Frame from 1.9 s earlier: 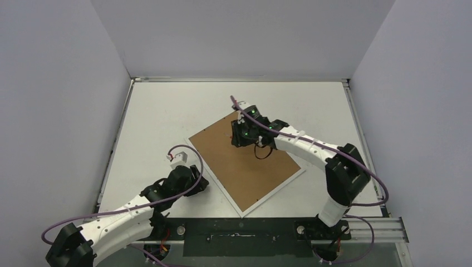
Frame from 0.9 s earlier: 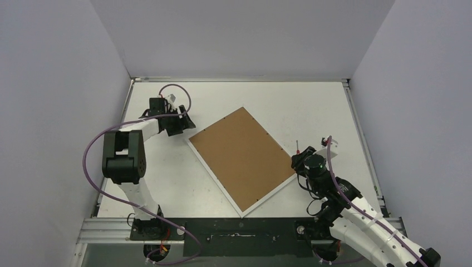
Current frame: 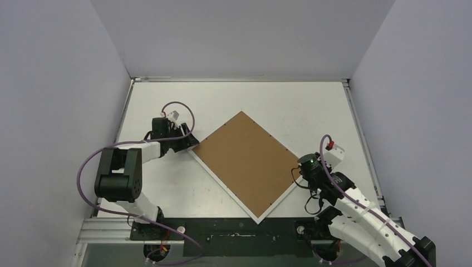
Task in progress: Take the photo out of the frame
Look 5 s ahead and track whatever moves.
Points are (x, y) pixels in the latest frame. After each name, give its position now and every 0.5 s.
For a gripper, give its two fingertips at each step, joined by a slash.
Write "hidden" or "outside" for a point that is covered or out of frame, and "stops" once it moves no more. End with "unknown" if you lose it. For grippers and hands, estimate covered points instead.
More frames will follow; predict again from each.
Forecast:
white picture frame with brown backing: (249, 162) (250, 163) (251, 163) (254, 162) (257, 162) (259, 162) (259, 162) (257, 162) stops
red and blue screwdriver: (304, 168) (304, 173) (302, 179) (300, 181) (302, 174) (308, 169) (311, 165) (309, 161) (299, 160) (278, 165) (257, 170)
robot's left gripper: (191, 145)/(198, 142) (191, 147)/(199, 144) (192, 147)/(199, 144) (195, 156)/(202, 154) (200, 174)/(206, 172) (201, 191)/(208, 189) (201, 177)/(213, 174) (205, 180)/(215, 178) (200, 193)/(213, 191) (214, 172)/(227, 173) (232, 151)/(237, 154)
robot's right gripper: (307, 167)/(310, 170) (312, 180)/(316, 183) (303, 186)/(307, 188) (299, 183)/(302, 184) (300, 173)/(302, 174) (312, 160)/(315, 161) (308, 162)/(311, 164) (304, 157)/(306, 158) (309, 155)/(311, 157) (273, 150)/(275, 150) (246, 179)/(248, 178)

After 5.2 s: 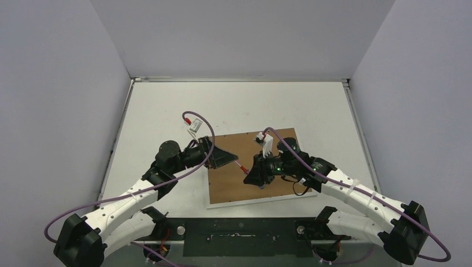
red and blue screwdriver: (246, 172) (246, 168) (242, 164) (238, 160) (234, 156) (230, 153) (229, 152) (231, 152) (238, 154) (244, 156) (242, 168)
robot's left gripper: (232, 154)/(237, 155) (229, 156)/(235, 155) (236, 155)/(237, 155) (231, 151)/(231, 151) (225, 144)/(225, 144) (220, 140)/(220, 140) (220, 141)/(220, 141) (221, 140)/(221, 140) (211, 147)/(214, 146) (197, 179)/(210, 174) (197, 192)/(208, 189)
robot's right gripper: (244, 180)/(246, 179) (243, 176)/(244, 175) (235, 177)/(237, 176) (235, 174)/(245, 168) (236, 158)/(238, 155) (231, 153)/(232, 151) (227, 154)/(228, 153) (228, 153)/(229, 152) (246, 149)/(247, 149) (245, 156)/(248, 156) (241, 166)/(243, 167)

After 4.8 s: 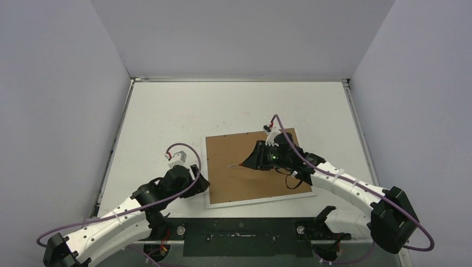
red and blue screwdriver: (245, 164) (235, 172) (228, 175) (226, 176) (227, 177) (226, 178) (226, 178) (225, 177) (224, 177) (223, 176) (219, 176)
robot's left gripper: (197, 187)/(209, 183) (199, 197)/(208, 195) (205, 196)/(209, 195) stops
robot's right gripper: (243, 164)/(246, 164) (233, 175)/(236, 175) (225, 175)/(228, 175) (225, 177)/(228, 177) (225, 177)/(228, 177) (226, 178)/(229, 178) (225, 179)/(228, 179) (224, 178)/(226, 178) (224, 177)/(226, 178) (221, 177)/(224, 177) (216, 178)/(219, 177)

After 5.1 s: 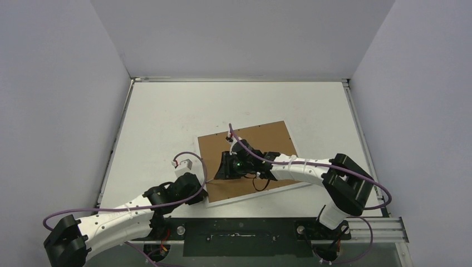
red and blue screwdriver: (218, 176) (212, 177) (208, 177) (207, 178) (215, 177) (213, 178) (216, 178) (214, 181) (213, 179) (209, 178) (205, 179)
robot's right gripper: (215, 178)/(218, 178) (209, 180)/(212, 179) (204, 182)/(207, 181) (205, 182)/(208, 180) (213, 176)/(216, 175) (210, 178)/(213, 177) (214, 179)/(217, 178) (211, 181)/(214, 181) (211, 180)/(214, 179) (208, 179)/(212, 178) (202, 183)/(206, 181)

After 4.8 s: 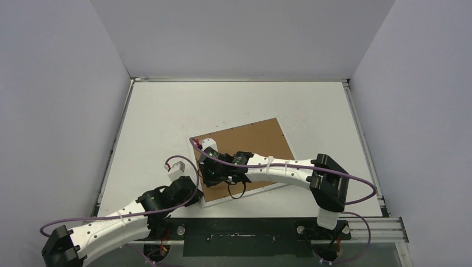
red and blue screwdriver: (206, 178) (204, 181) (206, 178) (218, 164) (218, 159) (217, 155) (213, 154) stops
robot's left gripper: (201, 195)/(202, 194) (201, 195)/(202, 194) (201, 195)/(202, 194) (200, 195)/(202, 194) (195, 189)/(202, 187) (183, 182)/(194, 176) (193, 178)/(197, 175) (195, 179)/(197, 177) stops
robot's right gripper: (204, 182)/(207, 180) (202, 184)/(205, 182) (202, 184)/(205, 182) (218, 161)/(221, 160) (217, 154)/(219, 154) (215, 153)/(217, 153) stops

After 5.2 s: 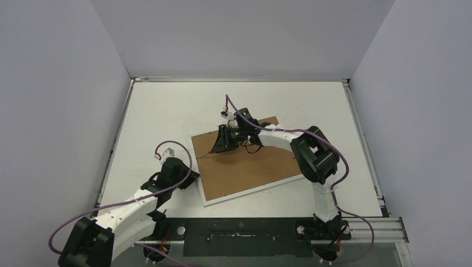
white picture frame with brown backing: (245, 158) (245, 158) (242, 155) (237, 152) (235, 151) stops
red and blue screwdriver: (211, 152) (210, 152) (208, 151) (205, 152) (202, 152) (198, 154) (201, 153) stops
robot's left gripper: (197, 176)/(198, 176) (198, 176)/(198, 176) (198, 176)/(199, 176) (197, 176)/(198, 176) (197, 177)/(197, 176) (196, 177)/(196, 176) (185, 180)/(193, 174) (172, 162)/(183, 151) (182, 157)/(187, 152) (184, 153)/(184, 153) (185, 151)/(185, 151)
robot's right gripper: (212, 151)/(214, 151) (210, 152)/(212, 152) (209, 151)/(211, 152) (207, 152)/(209, 152) (202, 151)/(205, 151) (195, 155)/(198, 154) (202, 152)/(204, 151) stops

